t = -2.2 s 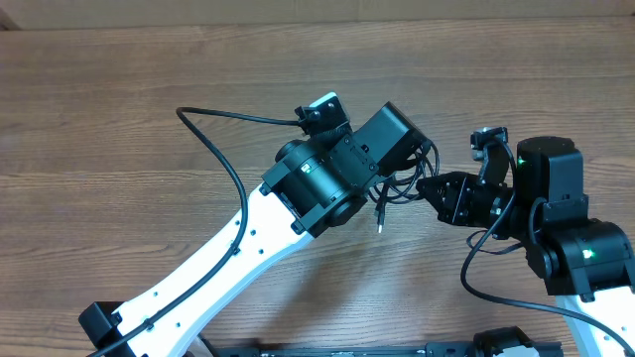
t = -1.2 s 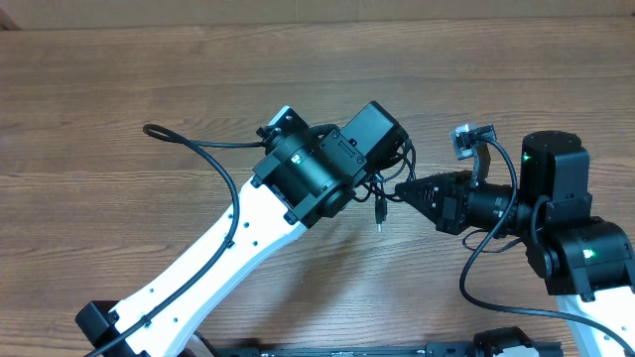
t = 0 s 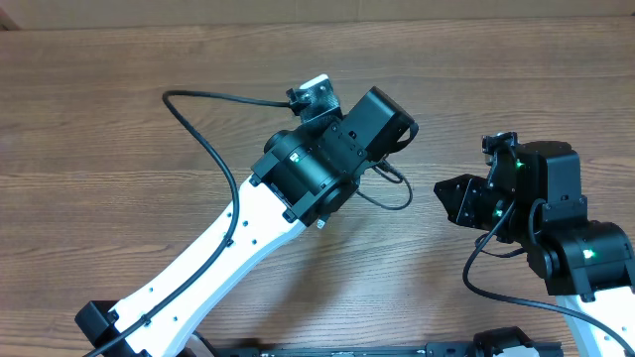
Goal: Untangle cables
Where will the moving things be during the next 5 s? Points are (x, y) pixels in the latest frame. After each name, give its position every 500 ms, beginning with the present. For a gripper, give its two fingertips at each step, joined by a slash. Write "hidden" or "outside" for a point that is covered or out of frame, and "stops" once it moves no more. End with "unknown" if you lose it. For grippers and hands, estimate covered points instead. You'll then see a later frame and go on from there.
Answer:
tangled black cables: (370, 176) (384, 171) (405, 161) (415, 160) (418, 157) (416, 160) (412, 165) (408, 171) (402, 169) (404, 172) (410, 167)
robot's left gripper: (341, 139)/(341, 139) (371, 127)/(372, 127) (400, 116)/(400, 116) (423, 123)/(423, 123) (421, 117)/(421, 118) (410, 124)/(411, 124) (385, 120)/(385, 120) (374, 122)/(375, 123) (364, 117)/(364, 117) (392, 123)/(393, 123) (418, 124)/(418, 124)
robot's right gripper: (438, 188)/(444, 189) (436, 188)/(445, 190) (436, 188)/(446, 190) (437, 187)/(448, 190) (443, 191)/(444, 191) (445, 190)/(445, 190) (448, 187)/(448, 187) (456, 192)/(456, 192) (464, 190)/(469, 193) (454, 184)/(479, 196) (437, 178)/(451, 186)

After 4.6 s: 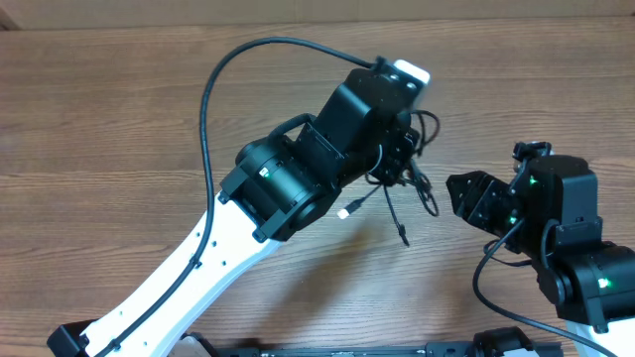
tangled black cables: (405, 173) (411, 166) (421, 164) (421, 164) (419, 162) (416, 160) stops
robot's left gripper: (403, 125)/(403, 125) (423, 120)/(424, 120) (439, 120)/(439, 120) (446, 125)/(446, 126) (432, 111)/(433, 112) (431, 110)/(431, 110) (436, 110)/(436, 110) (437, 110)/(437, 110) (437, 110)/(437, 110) (440, 110)/(440, 110) (442, 110)/(443, 110)
robot's right gripper: (451, 181)/(475, 192) (434, 179)/(447, 187) (422, 181)/(429, 187) (421, 181)/(428, 188) (420, 181)/(427, 188) (415, 185)/(422, 192) (415, 187)/(418, 190) (416, 188)/(416, 188) (405, 182)/(418, 196) (400, 179)/(414, 197) (405, 181)/(414, 193)

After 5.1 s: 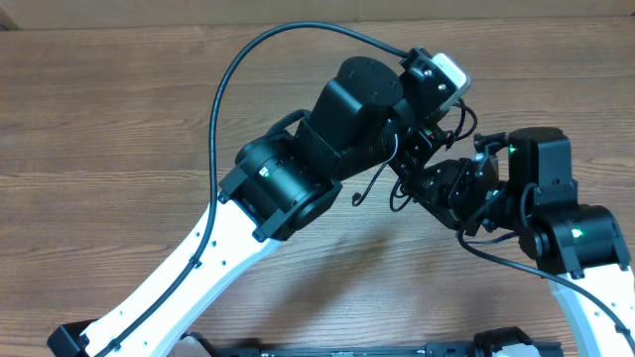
tangled black cables: (413, 157) (413, 158) (412, 161) (409, 165) (406, 169) (404, 172) (403, 175) (403, 176) (405, 176) (405, 169) (408, 154)
robot's left gripper: (442, 110)/(443, 110) (437, 118)/(438, 118) (430, 128)/(430, 128) (430, 128)/(430, 128) (431, 129)/(431, 130) (431, 129)/(431, 130) (437, 136)/(437, 136) (437, 137)/(437, 137) (433, 133)/(433, 133) (434, 120)/(434, 120) (422, 97)/(423, 97)
robot's right gripper: (405, 181)/(413, 193) (403, 186)/(408, 193) (403, 186)/(407, 192) (401, 189)/(403, 191) (393, 181)/(403, 196) (392, 182)/(402, 197) (396, 189)/(397, 190) (393, 182)/(402, 196) (396, 179)/(407, 192) (394, 171)/(404, 192) (435, 150)/(436, 173)

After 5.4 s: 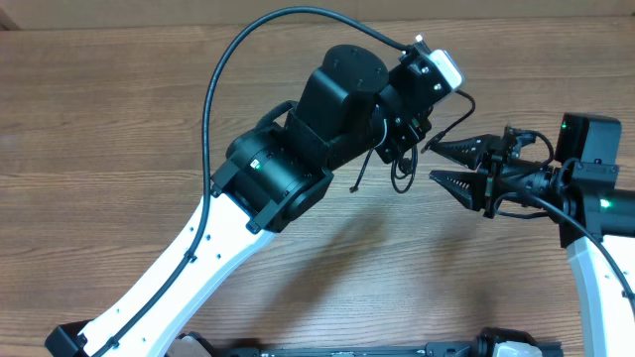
tangled black cables: (410, 142) (428, 135) (435, 140) (433, 144) (439, 145) (439, 146) (436, 148) (421, 153) (408, 155) (408, 145) (412, 139)
robot's left gripper: (427, 89)/(427, 89) (451, 80)/(451, 81) (464, 88)/(464, 88) (465, 96)/(465, 97) (474, 101)/(474, 102) (477, 104)/(477, 105) (477, 109)/(477, 109) (437, 109)/(438, 110) (415, 103)/(416, 104) (416, 88)/(416, 89) (421, 80)/(421, 81)
robot's right gripper: (431, 151)/(431, 173) (430, 155)/(429, 173) (428, 155)/(427, 170) (428, 156)/(428, 167) (429, 157)/(428, 165) (429, 160)/(429, 162) (429, 161)/(429, 161) (429, 158)/(429, 158) (431, 154)/(431, 154) (430, 166)/(430, 166) (433, 166)/(433, 167)

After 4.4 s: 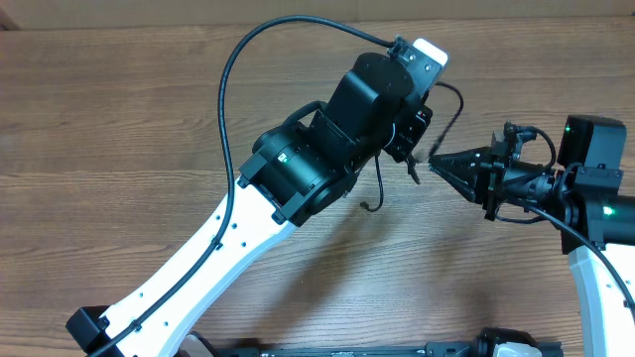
tangled black cables: (407, 147) (411, 140) (422, 141) (432, 144) (437, 145) stops
robot's left gripper: (414, 92)/(415, 93) (417, 79)/(417, 79) (443, 97)/(443, 97) (456, 92)/(456, 92) (464, 92)/(464, 93) (464, 93)/(465, 93) (468, 96)/(468, 97) (475, 104)/(475, 104) (473, 106)/(473, 107) (474, 110)/(474, 110) (470, 99)/(471, 99)
robot's right gripper: (430, 164)/(430, 164) (432, 167)/(432, 168) (448, 153)/(449, 166) (445, 161)/(447, 177) (441, 165)/(442, 180) (441, 166)/(441, 180) (438, 168)/(438, 179) (437, 167)/(437, 177) (436, 169)/(436, 173) (436, 169)/(436, 174) (434, 167)/(434, 181)

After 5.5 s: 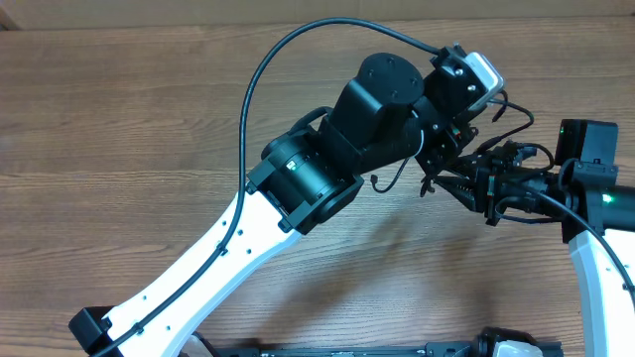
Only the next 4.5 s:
tangled black cables: (443, 147) (444, 145) (443, 144) (447, 146) (450, 146) (450, 145) (450, 138) stops
robot's left gripper: (480, 106)/(481, 106) (480, 108)/(480, 108) (481, 109)/(481, 109) (484, 106)/(484, 106) (497, 96)/(497, 96) (499, 102)/(500, 102) (495, 93)/(495, 93) (486, 69)/(486, 70) (501, 86)/(501, 87) (500, 87)/(501, 87)

